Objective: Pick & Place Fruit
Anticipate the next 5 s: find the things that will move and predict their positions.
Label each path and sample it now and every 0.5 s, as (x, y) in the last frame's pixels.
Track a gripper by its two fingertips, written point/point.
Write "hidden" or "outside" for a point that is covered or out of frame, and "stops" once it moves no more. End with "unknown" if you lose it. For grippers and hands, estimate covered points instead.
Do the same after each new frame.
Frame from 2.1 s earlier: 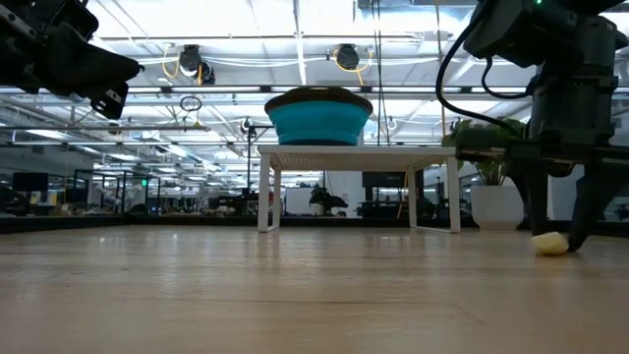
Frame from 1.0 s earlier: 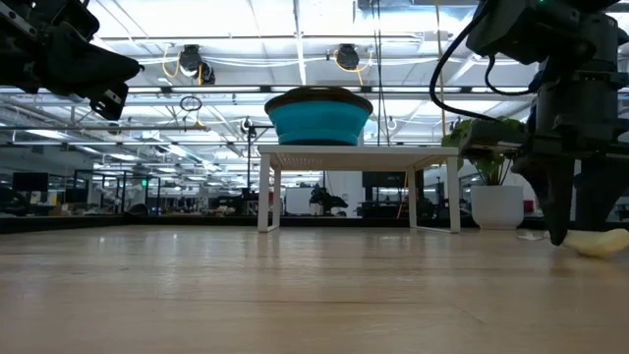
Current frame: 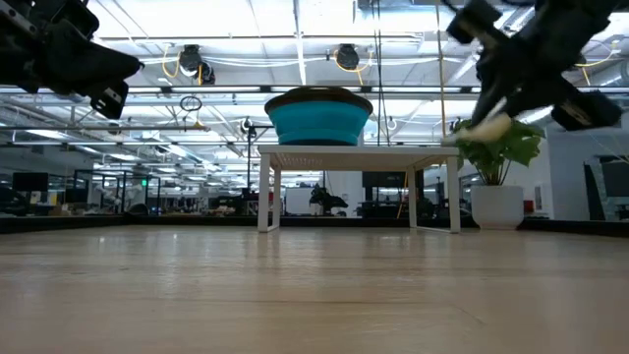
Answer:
cream-handled utensil: (480, 131) (451, 100) (437, 104) (416, 122) (405, 139) (402, 139) (400, 140) (400, 141) (403, 141) stops
robot's left gripper: (138, 66)/(136, 63) (140, 54)/(138, 52) (151, 70)/(149, 68) stops
robot's right gripper: (474, 145)/(477, 148) (449, 107)/(451, 110) (431, 110)/(433, 112) (413, 126)/(414, 127) (401, 142)/(403, 144) (394, 144)/(396, 145) (394, 145)/(396, 147) (396, 148)/(397, 150) (395, 155)/(397, 157) stops

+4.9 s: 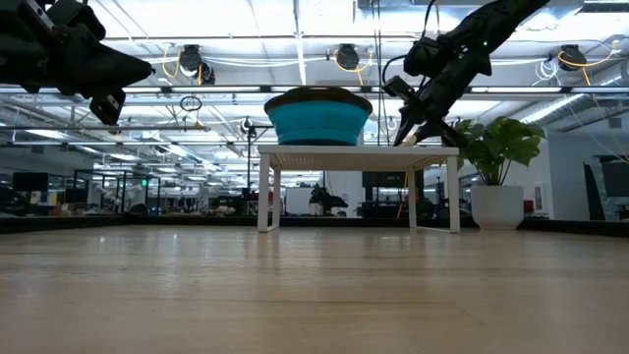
robot's right gripper: (397, 155)/(401, 158) (397, 155)/(401, 158) (396, 154)/(401, 158) (398, 156)/(402, 159) (397, 155)/(401, 158) (396, 154)/(404, 161) (396, 148)/(407, 157) (392, 143)/(404, 153) (401, 112)/(411, 124) (428, 44)/(432, 59) (454, 52)/(454, 53)

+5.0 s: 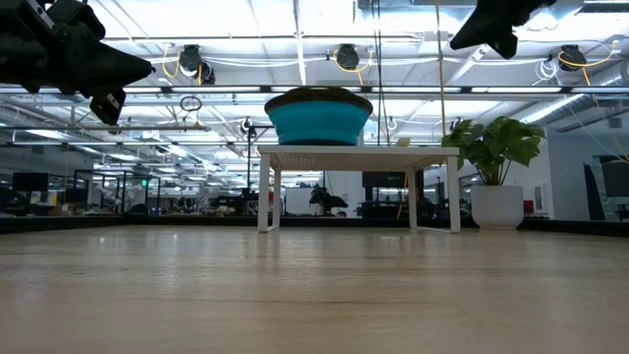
robot's left gripper: (151, 69)/(150, 66) (153, 69)/(152, 67) (153, 71)/(151, 69) (153, 71)/(152, 69) (153, 69)/(152, 68) (153, 69)/(152, 67) (153, 69)/(152, 68) (142, 80)/(140, 79) (136, 76)/(133, 75) stops
robot's right gripper: (454, 52)/(454, 53) (489, 47)/(489, 47) (492, 76)/(492, 76) (475, 109)/(475, 109) (488, 101)/(488, 101) (482, 125)/(482, 125) (479, 130)/(479, 130) (480, 132)/(480, 132) (480, 133)/(480, 133) (476, 116)/(476, 116) (476, 108)/(476, 108)

